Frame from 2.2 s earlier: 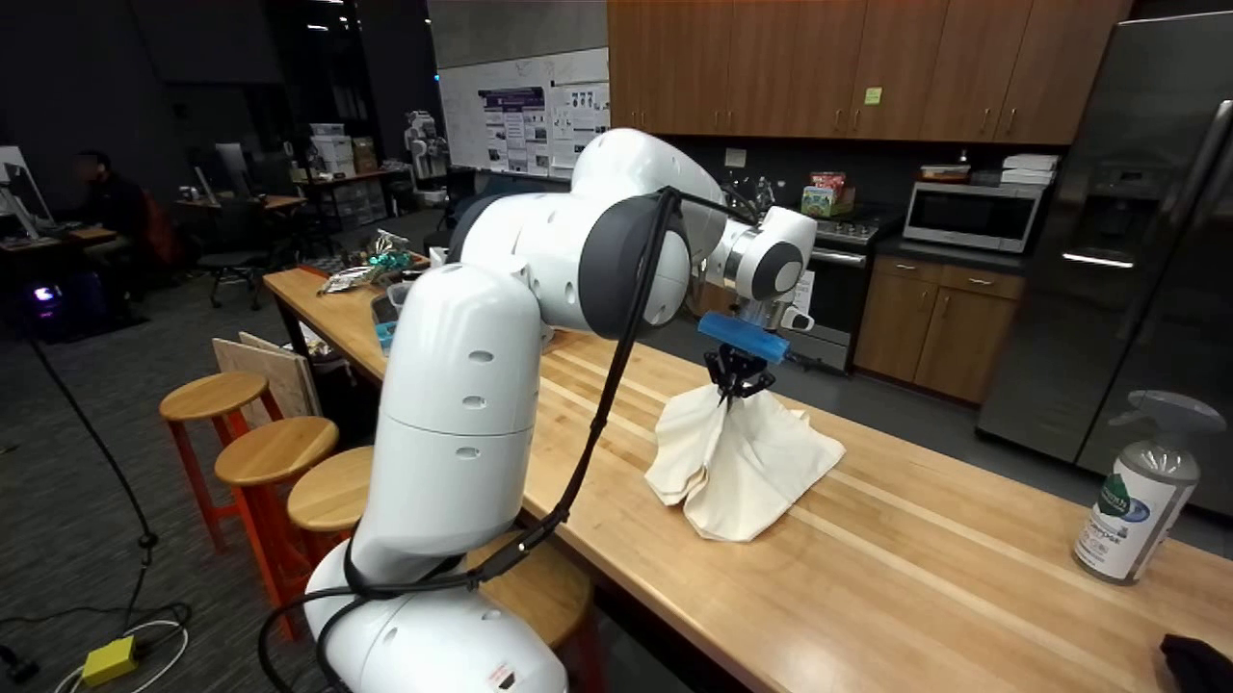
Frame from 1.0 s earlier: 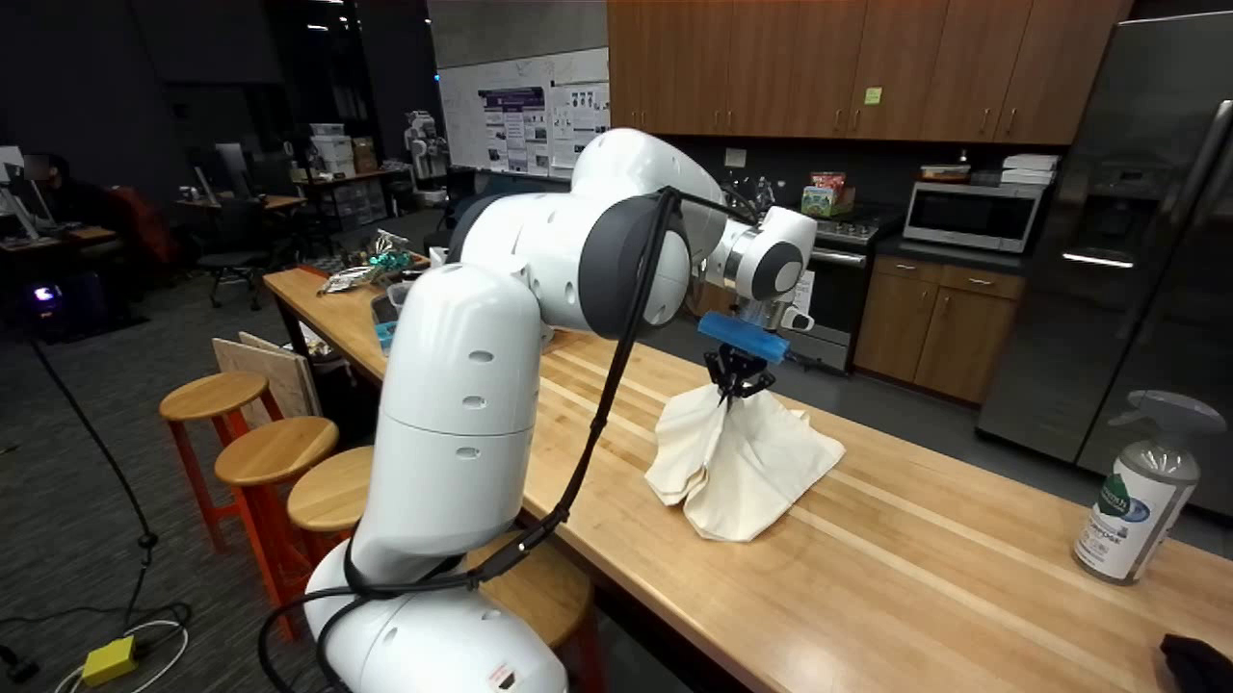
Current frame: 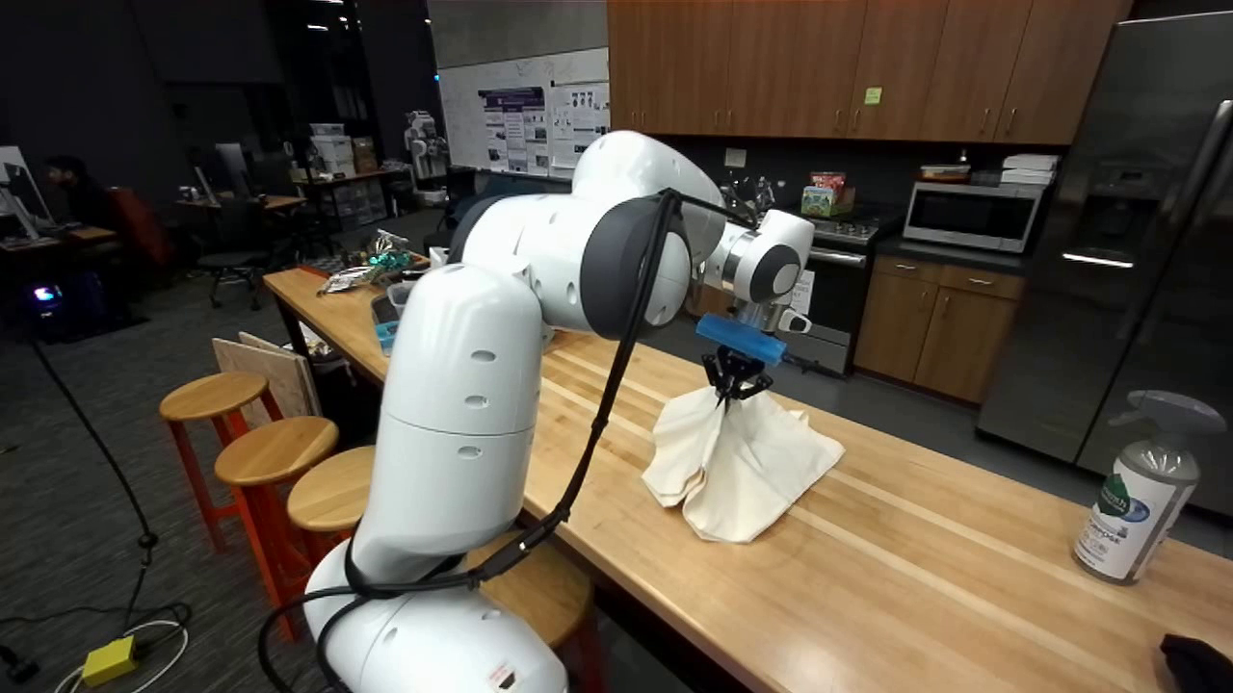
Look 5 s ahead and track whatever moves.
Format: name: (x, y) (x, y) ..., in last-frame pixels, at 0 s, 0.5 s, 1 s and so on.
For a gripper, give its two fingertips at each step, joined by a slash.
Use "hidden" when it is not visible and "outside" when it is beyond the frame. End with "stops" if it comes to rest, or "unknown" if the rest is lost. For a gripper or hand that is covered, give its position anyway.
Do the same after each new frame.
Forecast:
white cloth: (738, 464) (790, 471) (842, 478) (859, 483) (806, 481) (748, 472) (696, 456) (701, 461) (761, 489) (846, 532) (931, 576)
gripper: (722, 413)/(720, 412) (753, 420)/(750, 419) (845, 411)/(842, 410) (883, 417)/(880, 416) (812, 432)/(809, 431) (723, 426)/(721, 425) (673, 416)/(671, 416) (673, 422)/(670, 422) (738, 438)/(735, 437) (814, 463)/(812, 461) (939, 492)/(935, 491)

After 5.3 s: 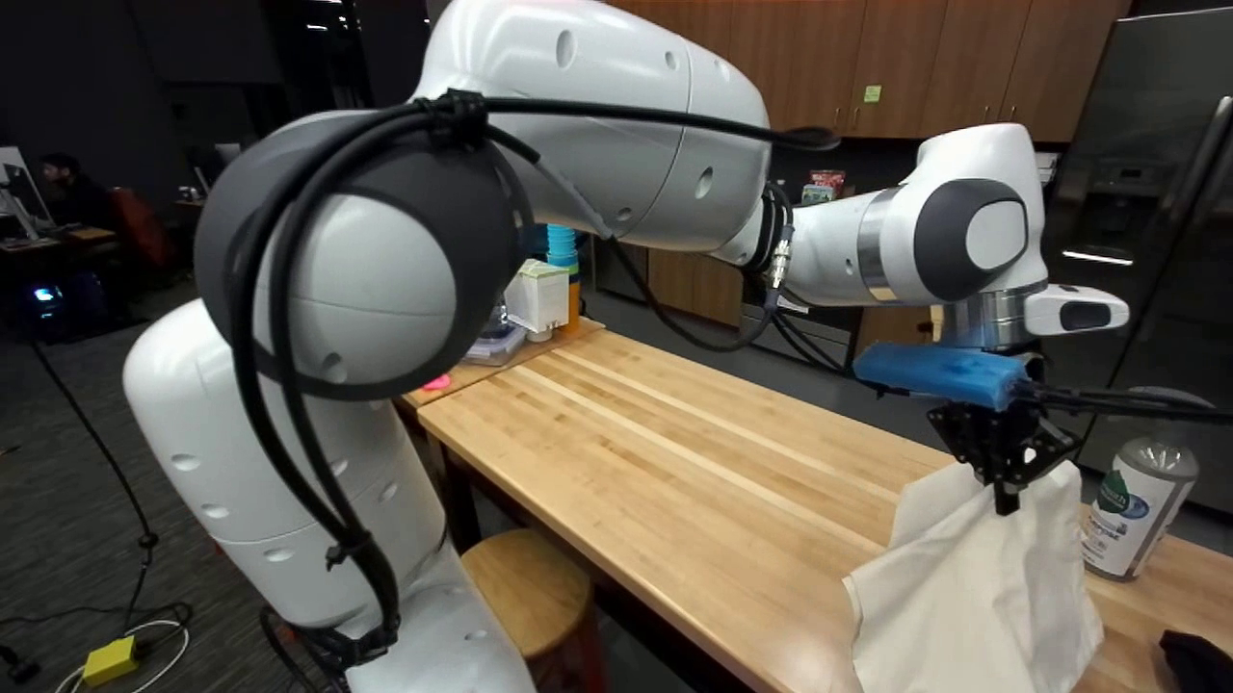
white cloth: (977, 599) (943, 582) (872, 528) (801, 476) (741, 450) (707, 439) (728, 450) (765, 473) (803, 497) (815, 502) (813, 492)
gripper: (1009, 512)/(1004, 510) (964, 500)/(960, 499) (877, 448)/(873, 448) (770, 425)/(767, 424) (702, 416)/(700, 416) (664, 413)/(662, 413) (683, 413)/(681, 413) (727, 424)/(724, 423) (782, 434)/(780, 434) (800, 434)/(797, 433) (813, 423)/(811, 421)

